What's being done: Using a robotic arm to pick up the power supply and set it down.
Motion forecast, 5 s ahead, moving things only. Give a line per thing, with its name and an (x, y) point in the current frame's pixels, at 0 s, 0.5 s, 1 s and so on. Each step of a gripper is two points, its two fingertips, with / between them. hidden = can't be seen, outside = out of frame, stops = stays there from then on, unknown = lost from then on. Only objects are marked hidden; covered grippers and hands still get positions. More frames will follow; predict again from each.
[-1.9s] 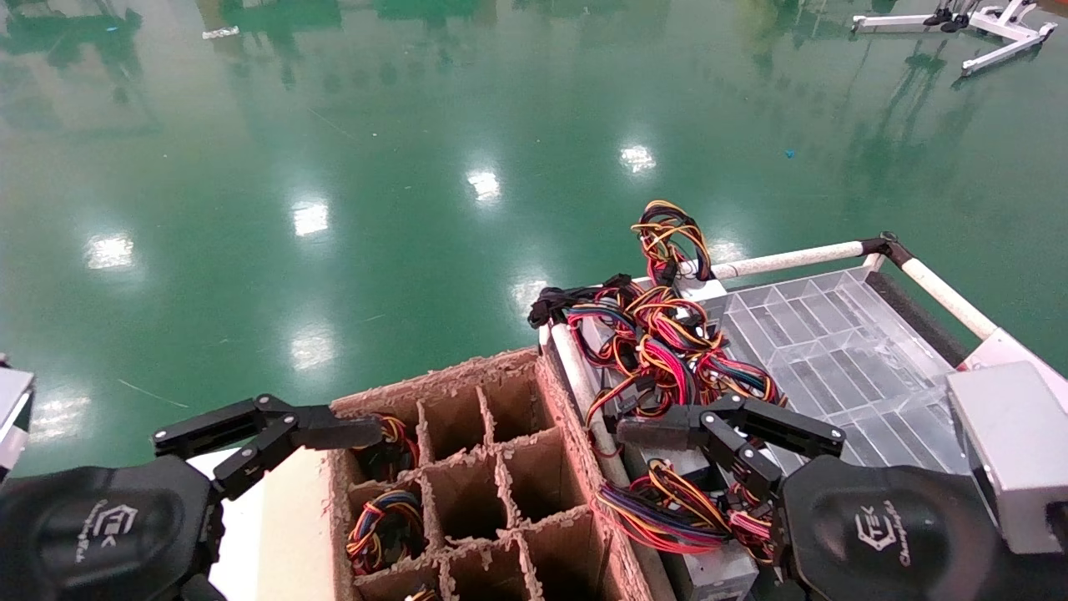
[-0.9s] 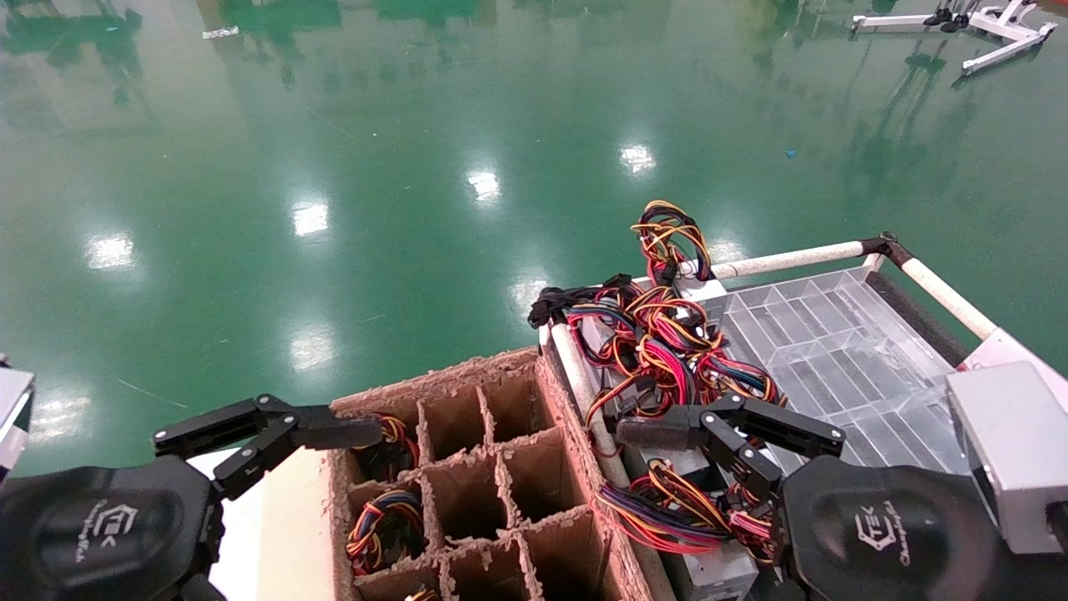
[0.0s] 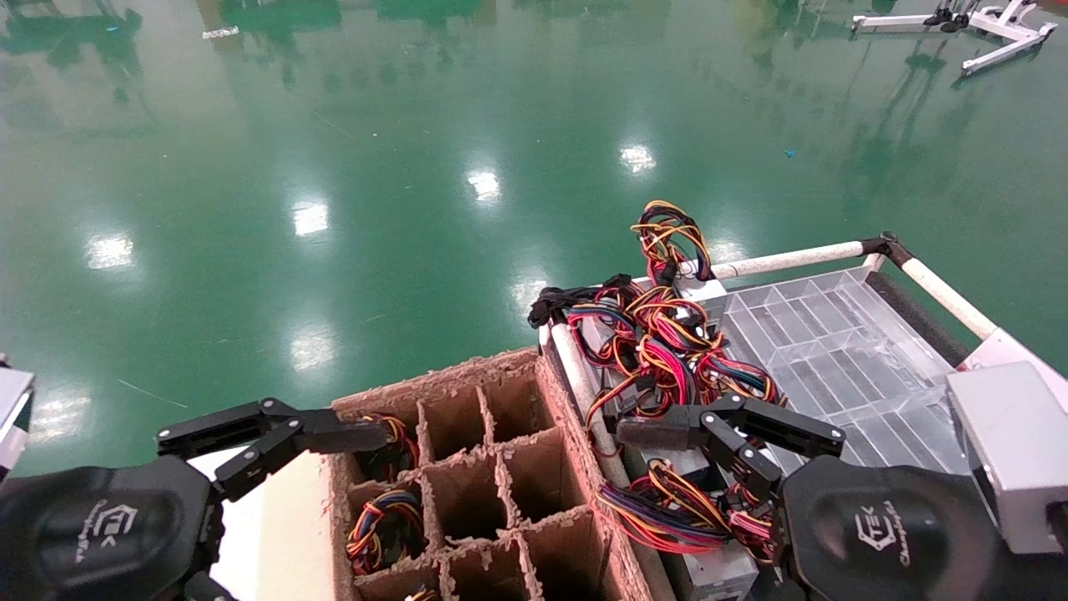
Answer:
grey power supply with coloured cables: (420, 596) (420, 596) (420, 596) (420, 596) (420, 596) (420, 596) (420, 596) hidden hidden (394, 538) (409, 496)
robot's left gripper: outside/(385, 435) (387, 596)/(389, 439) (404, 556)/(403, 464) (411, 521)/(411, 493) (412, 511)/(411, 502) (412, 511)/(411, 502) (411, 514)/(411, 499) (408, 540)/(407, 477) (391, 589)/(392, 444) outside/(381, 430) outside/(379, 428)
robot's right gripper: outside/(630, 472) outside/(617, 495) outside/(534, 575) outside outside/(415, 597) outside/(409, 592) outside outside outside (413, 513)/(413, 505) (442, 391)/(443, 383)

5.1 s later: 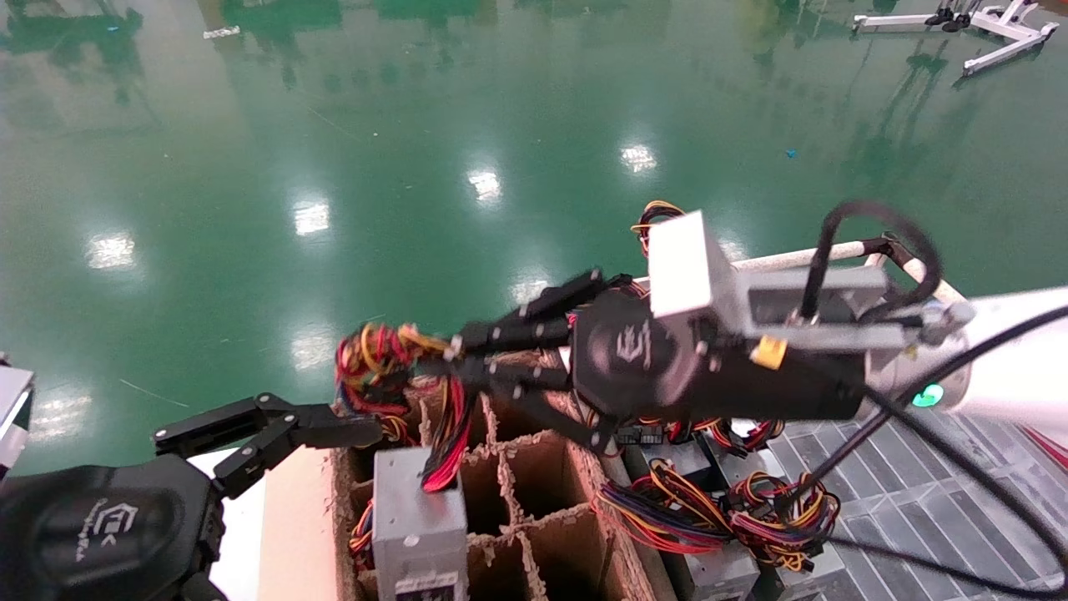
grey power supply with coloured cables: (414, 482) (569, 225) (743, 229) (758, 242) (773, 255) (761, 277) (742, 300) (731, 305) (725, 298) (729, 288) (733, 290)
robot's right gripper: (454, 358)/(455, 351) (598, 154)/(600, 146) (765, 105)/(767, 97) (819, 128)/(821, 121) (802, 159)/(803, 153) (761, 192)/(762, 187) (736, 241)/(737, 236) (738, 221)/(740, 217) (735, 225)/(738, 221) (747, 223)/(750, 220) (755, 218)/(758, 217)

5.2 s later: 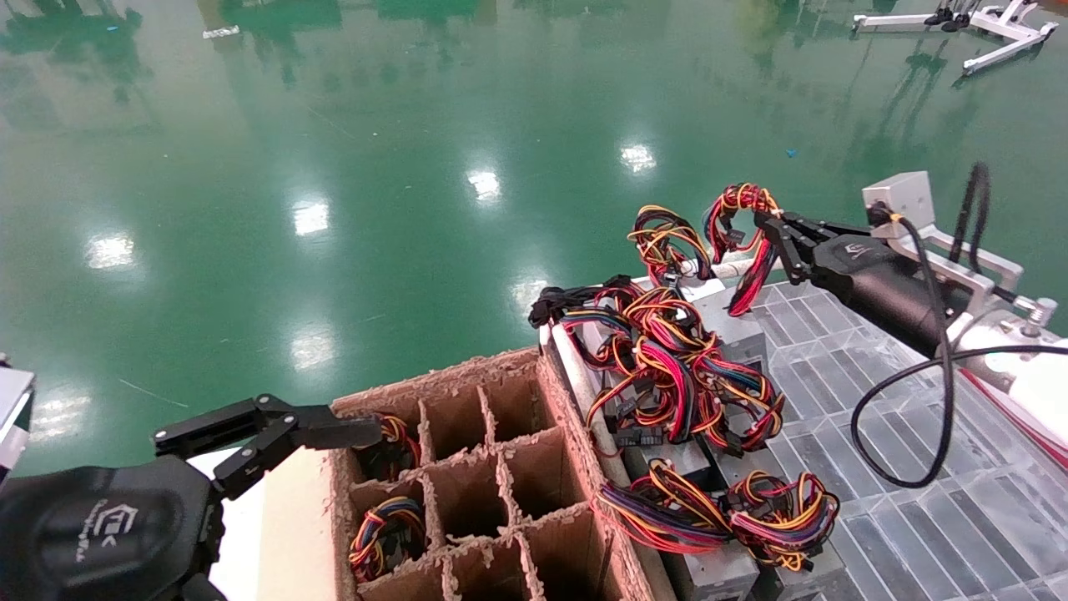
grey power supply with coloured cables: (733, 294) (744, 297) (746, 294) (746, 290) (751, 301) (768, 311) (783, 324) (792, 335) (788, 344) (768, 349) (759, 353)
robot's right gripper: (756, 222)/(760, 220) (761, 231)/(765, 230) (773, 237)/(776, 236) (784, 236)/(787, 234) (809, 258)/(813, 257) (835, 279)/(838, 277) (868, 291)/(871, 290) (877, 285)/(881, 283) (823, 281)/(826, 279) (809, 286)/(816, 282) (805, 291)/(829, 276)

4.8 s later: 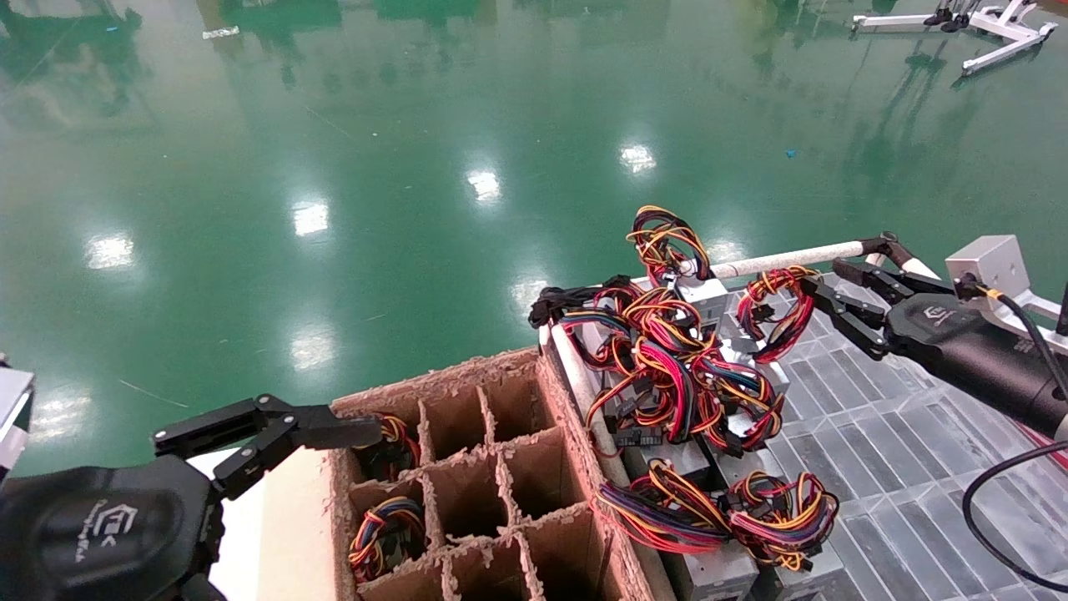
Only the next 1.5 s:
robot's right gripper: (807, 288)/(823, 278) (800, 296)/(838, 273) (781, 293)/(830, 259) (742, 299)/(786, 251)

